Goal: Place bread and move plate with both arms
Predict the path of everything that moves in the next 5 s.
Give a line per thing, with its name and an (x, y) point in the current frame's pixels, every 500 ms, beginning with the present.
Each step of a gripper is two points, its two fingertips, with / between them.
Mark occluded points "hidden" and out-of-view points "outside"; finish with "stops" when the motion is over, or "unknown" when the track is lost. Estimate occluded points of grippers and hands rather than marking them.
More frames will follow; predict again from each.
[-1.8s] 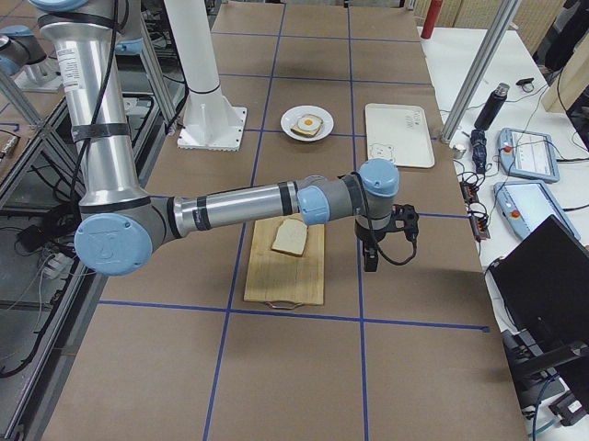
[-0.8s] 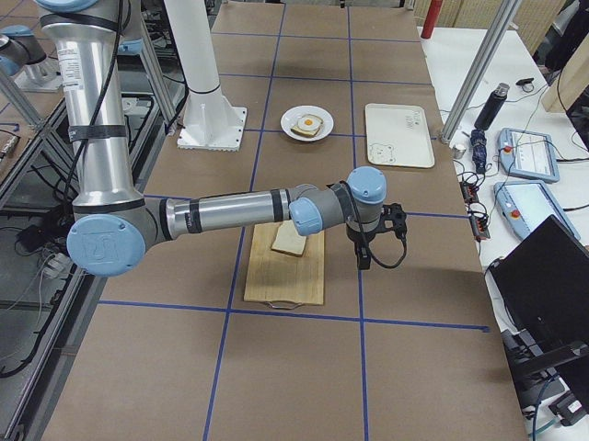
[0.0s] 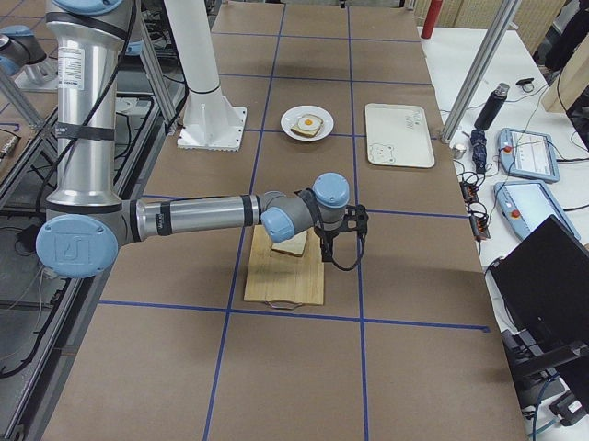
robot's right gripper: (327, 230)/(328, 257) (307, 231)/(308, 257) (300, 235)/(301, 261) (298, 238)/(299, 261) (296, 242)/(296, 263) (295, 251)/(295, 259) (295, 250)/(296, 252) (297, 241)/(297, 242) (306, 217)/(306, 218) (326, 175)/(326, 176) (326, 136)/(326, 137)

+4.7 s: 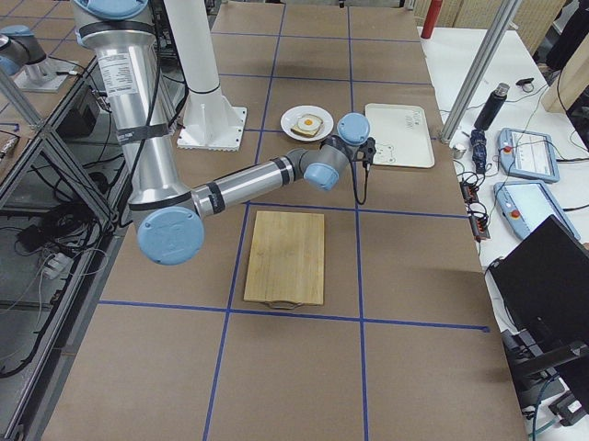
robot's left gripper: (341, 2)/(340, 9) (341, 2)/(340, 9) (339, 1)/(338, 8) (338, 1)/(336, 7) (338, 1)/(336, 7) (338, 0)/(336, 7) (340, 1)/(340, 7) (338, 22)/(340, 26) (322, 67)/(327, 71) (314, 90)/(321, 91) (319, 98)/(326, 94)
robot's right gripper: (329, 157)/(329, 158) (322, 124)/(322, 125) (315, 109)/(315, 110) (312, 117)/(312, 118) (312, 122)/(312, 123) (310, 124)/(309, 127) (315, 119)/(311, 136) (334, 144)/(329, 164) (344, 184)/(341, 206) (343, 194)/(341, 216) (343, 193)/(341, 215)

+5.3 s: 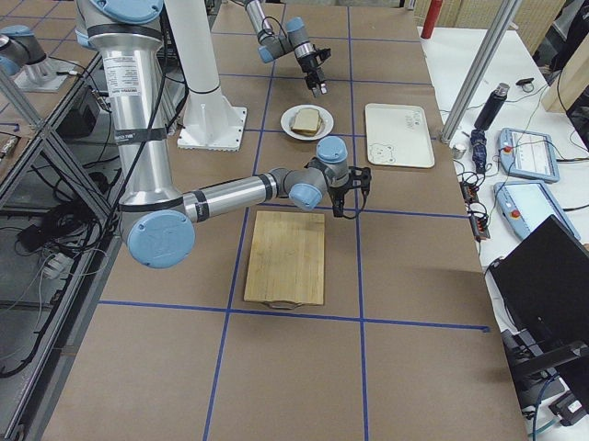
plain bread slice: (306, 119) (306, 119) (306, 119) (306, 119) (306, 119) (306, 119) (307, 121) (308, 121) (309, 121) (329, 118) (359, 113)
white round plate: (306, 123) (306, 123) (306, 123) (306, 123) (306, 123) (306, 123) (307, 124) (308, 125) (308, 124) (328, 121) (357, 115)
toast with fried egg: (307, 125) (307, 125) (307, 125) (307, 125) (307, 125) (307, 125) (307, 126) (308, 127) (308, 127) (328, 123) (357, 118)
robot's left gripper: (316, 98)/(323, 95) (307, 105)/(312, 102) (305, 107)/(309, 105) (304, 108)/(307, 106) (302, 108)/(306, 107) (298, 111)/(301, 110) (297, 112)/(299, 112) (298, 112)/(298, 112) (297, 109)/(298, 109) (299, 105)/(299, 105) (320, 95)/(320, 94)

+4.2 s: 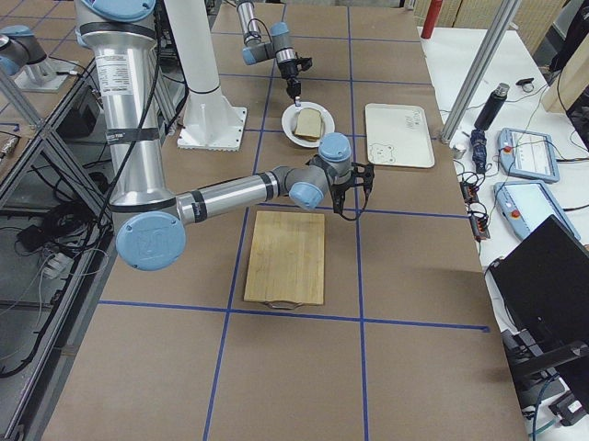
plain bread slice: (309, 121) (339, 116) (369, 112) (400, 107) (406, 113) (401, 122) (399, 123) stops
white round plate: (308, 124) (338, 119) (367, 114) (396, 109) (403, 114) (398, 124) stops
toast with fried egg: (308, 127) (338, 121) (367, 116) (397, 111) (403, 116) (399, 126) stops
robot's left gripper: (297, 108)/(297, 108) (302, 103)/(302, 103) (336, 92)/(337, 91) (373, 96)/(373, 96) (382, 105)/(383, 104) (377, 112)/(378, 111) (374, 114)/(375, 114) (368, 116)/(375, 113) (351, 101)/(363, 94) (345, 81)/(350, 80) (363, 46)/(364, 52)
robot's right gripper: (343, 187)/(341, 210) (343, 187)/(341, 211) (346, 190)/(343, 213) (351, 194)/(347, 219) (351, 197)/(347, 221) (353, 196)/(349, 220) (354, 195)/(349, 220) (358, 190)/(353, 215) (360, 185)/(355, 210) (364, 188)/(361, 214) (368, 199)/(369, 225)

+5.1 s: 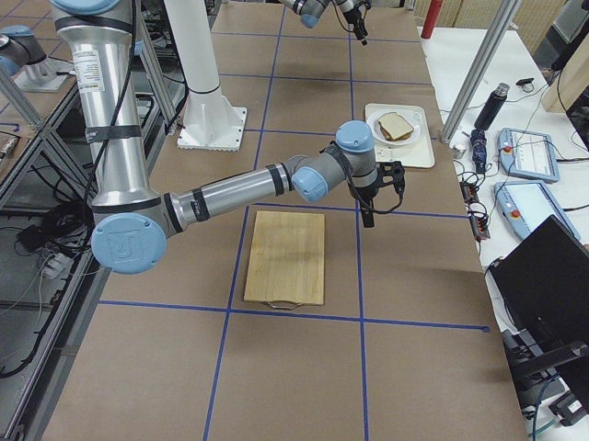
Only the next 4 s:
robot's left gripper: (364, 36)/(363, 45) (350, 16)/(346, 27) (335, 7)/(331, 13) (329, 7)/(325, 13) stops
robot's right gripper: (367, 202)/(370, 227) (364, 213)/(369, 239) (354, 221)/(359, 247) (350, 220)/(354, 246) (349, 211)/(353, 239) (348, 210)/(352, 237) (349, 212)/(353, 239) stops

